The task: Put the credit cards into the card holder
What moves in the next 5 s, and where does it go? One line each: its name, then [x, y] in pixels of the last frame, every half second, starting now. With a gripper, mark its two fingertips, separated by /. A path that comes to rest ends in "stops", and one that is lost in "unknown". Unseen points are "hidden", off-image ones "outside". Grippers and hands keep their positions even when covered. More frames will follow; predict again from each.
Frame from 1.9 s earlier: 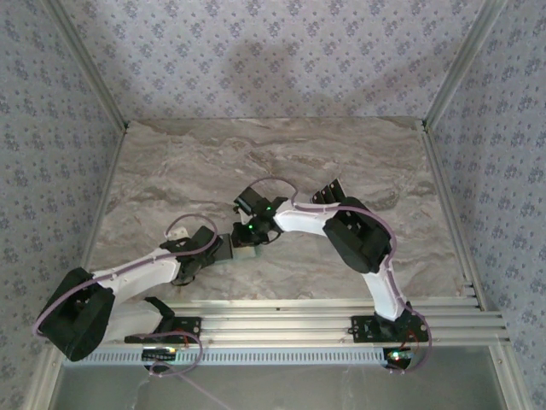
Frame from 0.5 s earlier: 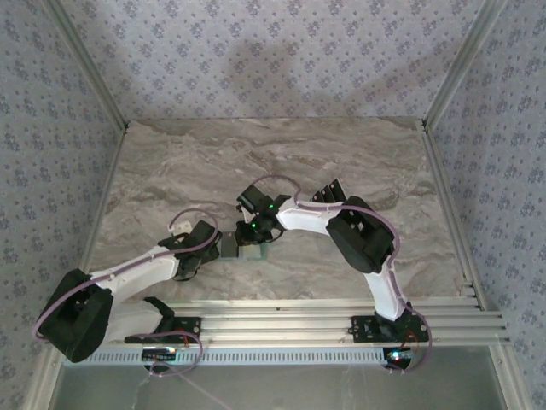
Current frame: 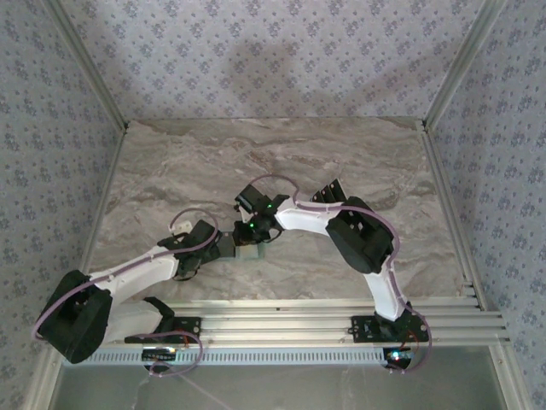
robot's left gripper: [178, 259]/[207, 247] [198, 240]/[223, 227] [212, 235]/[235, 222] [211, 236]/[234, 224] [213, 236]/[236, 225] [213, 236]/[236, 225] [216, 234]/[238, 223] [230, 231]/[251, 221] [260, 225]/[282, 219] [245, 218]/[270, 212] [190, 247]/[215, 232]
robot's right gripper: [237, 243]/[241, 243] [257, 251]/[260, 251] [259, 252]/[262, 252] [259, 252]/[262, 252] [262, 237]/[271, 237] [270, 238]/[276, 238] [275, 242]/[275, 242] stops

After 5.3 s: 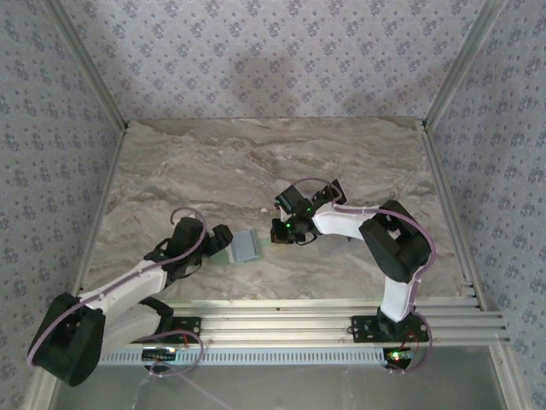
green card holder: [235, 247] [243, 246] [248, 245] stops
robot's left gripper: [204, 247]/[227, 233] [226, 229]/[247, 218] [245, 235]/[268, 227] [245, 235]/[268, 226] [245, 235]/[268, 226] [243, 234]/[266, 224] [217, 238]/[243, 228] [213, 260]/[240, 252] [215, 261]/[242, 254] stops
robot's right gripper: [274, 239]/[275, 239] [274, 239]/[275, 239] [277, 238]/[280, 238] [284, 244]/[285, 244] [264, 248]/[264, 248] [262, 253]/[262, 253] [263, 253]/[263, 253] [263, 253]/[263, 253] [263, 253]/[263, 253] [265, 248]/[266, 248] [275, 226]/[286, 226]

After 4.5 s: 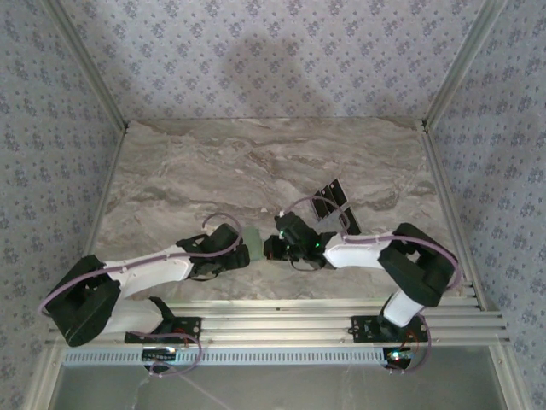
robot's right gripper: [265, 249]/[266, 249] [275, 226]/[286, 226] [272, 234]/[281, 234] [272, 237]/[278, 236] [274, 237]/[275, 237] [266, 234]/[267, 234] [252, 237]/[252, 237] [248, 238]/[249, 238] stops

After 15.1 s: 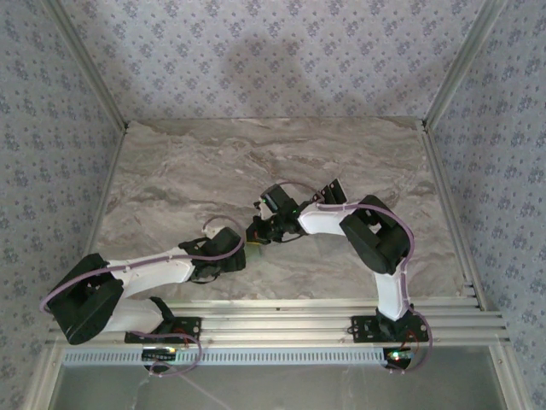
robot's left gripper: [212, 263]/[237, 259] [213, 263]/[237, 259] [213, 263]/[237, 259] [213, 263]/[237, 259] [211, 257]/[236, 250] [206, 241]/[229, 230] [212, 238]/[235, 228] [210, 242]/[234, 234] stops
robot's right gripper: [248, 242]/[248, 242] [248, 243]/[248, 243] [249, 246]/[250, 246] [249, 247]/[250, 247] [249, 247]/[250, 247] [249, 247]/[250, 247] [249, 246]/[250, 246] [249, 246]/[250, 246] [249, 246]/[249, 246] [255, 251]/[255, 251] [267, 246]/[268, 246]

